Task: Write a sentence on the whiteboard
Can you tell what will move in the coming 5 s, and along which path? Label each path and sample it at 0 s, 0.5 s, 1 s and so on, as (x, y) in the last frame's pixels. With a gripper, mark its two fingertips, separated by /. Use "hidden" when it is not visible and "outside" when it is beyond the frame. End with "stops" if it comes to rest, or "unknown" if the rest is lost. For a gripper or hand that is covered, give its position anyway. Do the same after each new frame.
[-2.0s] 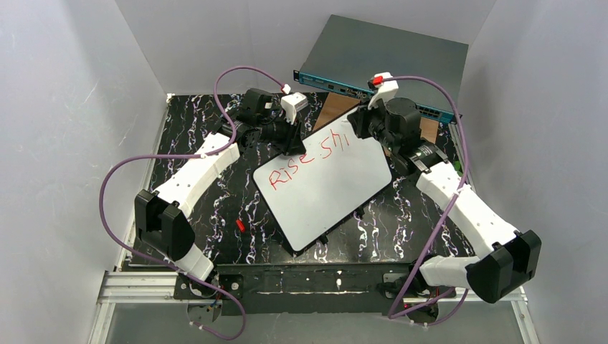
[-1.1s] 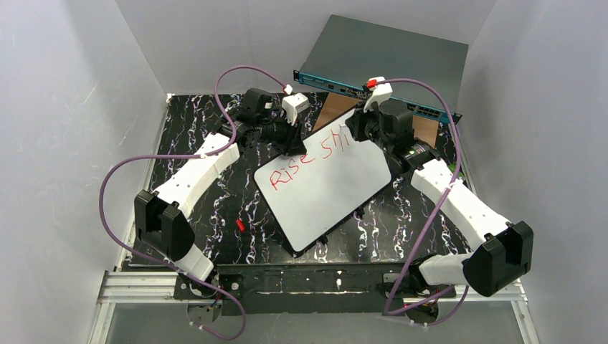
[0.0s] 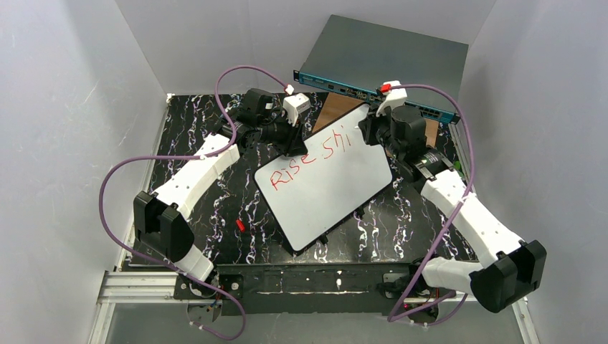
robot's right gripper: (361, 122)/(363, 121) (359, 124)/(361, 123) (358, 125)/(359, 124) (359, 134)/(361, 133) (358, 123)/(359, 123) (359, 121)/(360, 121) (360, 121)/(362, 121) (362, 130)/(364, 129) (367, 121)/(368, 120) (368, 122)/(370, 122) (366, 128)/(367, 127)

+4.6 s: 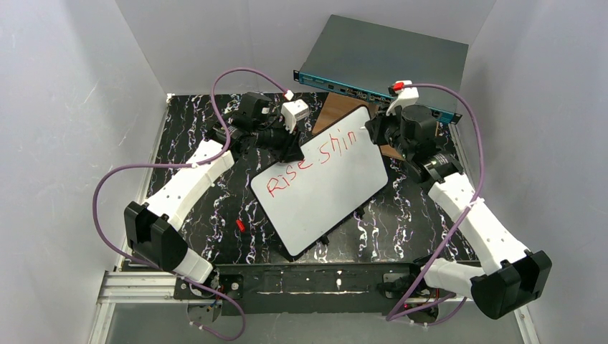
red marker: (371, 124) (369, 127) (368, 128) (367, 120) (365, 125) (366, 131) (370, 132) (376, 129) (376, 135) (365, 158) (353, 181)
robot's right gripper: (368, 122)/(370, 122) (366, 128)/(367, 127) (364, 128)/(366, 128) (366, 121)/(367, 121) (363, 119)/(365, 119) (361, 126)/(362, 126) (364, 131)/(366, 131) (369, 132)/(370, 132) (375, 125)/(377, 125) (376, 137)/(377, 137) (359, 168)/(360, 167)

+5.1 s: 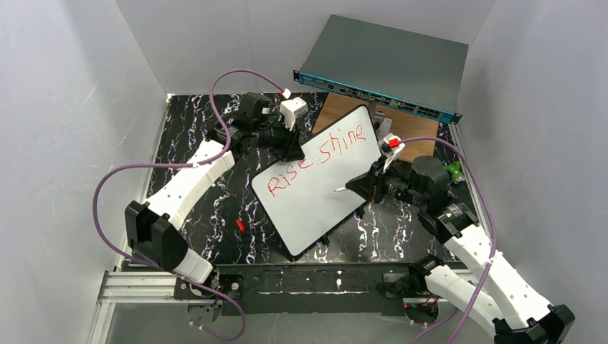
red marker: (351, 186) (326, 200) (305, 204) (298, 201) (296, 197) (297, 199) (300, 205) (300, 205) (298, 200) (298, 197) (300, 195)
robot's right gripper: (346, 183)/(347, 182) (321, 198)/(322, 196) (298, 202)/(299, 201) (289, 194)/(290, 193) (289, 193)/(290, 192) (291, 197)/(292, 195) (296, 205)/(297, 204) (295, 205)/(296, 203) (292, 196)/(292, 195) (293, 193)/(294, 192) (296, 192)/(297, 191)

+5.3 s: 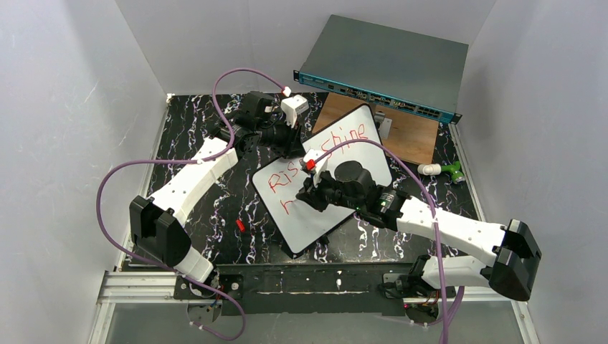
red marker: (302, 195) (303, 199) (301, 203) (299, 207) (302, 197) (305, 189) (305, 190) (306, 197) stops
robot's right gripper: (297, 193)/(298, 191) (298, 197)/(299, 195) (295, 203)/(296, 201) (293, 208)/(294, 207) (293, 200)/(293, 199) (300, 187)/(301, 185) (300, 186)/(301, 184) (300, 192)/(301, 190) (301, 196)/(302, 194) stops

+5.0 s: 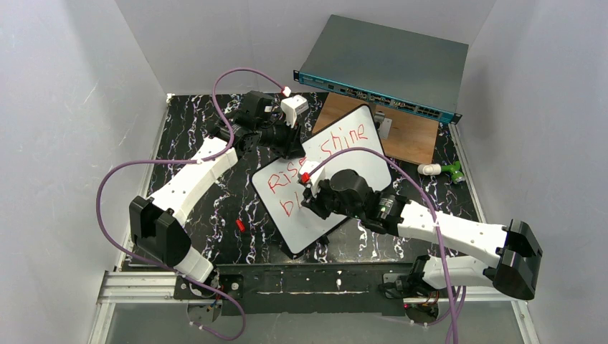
red marker: (307, 201) (306, 196) (305, 192) (306, 190) (307, 189) (311, 185) (314, 183) (314, 185) (316, 190) (316, 191) (315, 186)
robot's right gripper: (302, 200)/(303, 199) (301, 194)/(302, 193) (301, 190)/(302, 188) (303, 187)/(304, 185) (304, 186)/(305, 184) (309, 180)/(310, 178) (309, 182)/(311, 180) (309, 184)/(311, 183) (312, 190)/(313, 188) (312, 191)/(313, 190) (311, 183)/(313, 182)

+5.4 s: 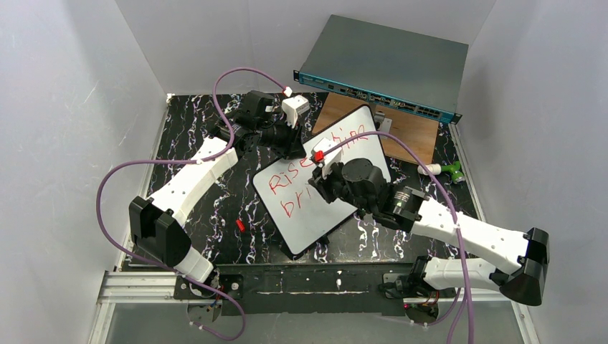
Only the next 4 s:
red marker: (314, 181) (309, 179) (310, 177) (318, 179) (326, 182) (330, 182) (328, 181) stops
robot's right gripper: (309, 179)/(311, 177) (304, 176)/(306, 175) (306, 174)/(307, 172) (310, 173)/(311, 172) (324, 178)/(325, 177) (328, 178)/(329, 177) (323, 179)/(325, 178) (321, 176)/(323, 175) (316, 177)/(318, 176)

